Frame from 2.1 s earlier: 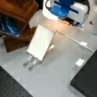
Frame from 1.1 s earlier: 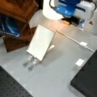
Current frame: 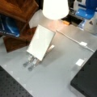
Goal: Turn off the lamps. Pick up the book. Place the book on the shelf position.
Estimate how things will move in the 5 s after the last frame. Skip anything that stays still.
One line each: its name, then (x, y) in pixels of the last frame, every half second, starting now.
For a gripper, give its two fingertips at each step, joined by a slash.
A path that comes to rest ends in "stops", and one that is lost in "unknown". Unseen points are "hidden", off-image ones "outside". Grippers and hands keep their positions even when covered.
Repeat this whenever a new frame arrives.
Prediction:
gripper: (84, 19)/outside (87, 20)/outside (88, 21)/outside (89, 21)/outside (91, 21)/outside (94, 24)/(95, 25) (92, 28)/(93, 28) (92, 32)/(92, 32) (91, 37)/(91, 37) (89, 41)/(90, 41) (89, 43)/(89, 43)

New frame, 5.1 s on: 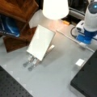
gripper: (89, 43)/(89, 43) (88, 44)/(88, 44) (88, 45)/(88, 45) (88, 44)/(88, 44) (89, 39)/(89, 39) (89, 36)/(89, 36) (91, 31)/(91, 31) (92, 28)/(92, 28) (88, 26)/(95, 29) (83, 23)/(95, 29) (77, 23)/(89, 31)

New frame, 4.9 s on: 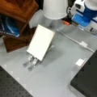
gripper: (79, 23)/(91, 30) (68, 26)/(79, 35) (60, 26)/(71, 35) (55, 27)/(66, 36) (49, 29)/(60, 38) (46, 33)/(55, 42) (46, 35)/(55, 43) (47, 34)/(56, 41) (46, 35)/(54, 41) (46, 35)/(54, 40) (45, 34)/(55, 38)

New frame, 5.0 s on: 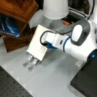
cream-colored book: (41, 43) (41, 43) (41, 43) (41, 42) (41, 42) (40, 41) (39, 38) (37, 36) (36, 31) (34, 25) (34, 22)
gripper: (45, 34)/(55, 38) (45, 35)/(55, 38) (48, 35)/(53, 37) (50, 35)/(51, 35) (50, 35)/(51, 35) (48, 33)/(49, 33) (46, 31)/(47, 31) (43, 27)/(44, 27) (43, 22)/(44, 22) (41, 16)/(42, 16) (40, 14)/(42, 13)

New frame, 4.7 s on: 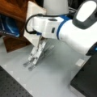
cream-colored book: (34, 24) (34, 20) (33, 12) (32, 6) (29, 2) (25, 0) (23, 0) (22, 0) (24, 0) (26, 3) (29, 5)
gripper: (41, 15)/(42, 15) (41, 11)/(42, 11) (40, 2)/(41, 2) outside outside outside outside outside outside outside outside

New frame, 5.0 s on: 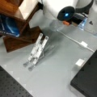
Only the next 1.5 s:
gripper: outside outside outside outside/(66, 1)

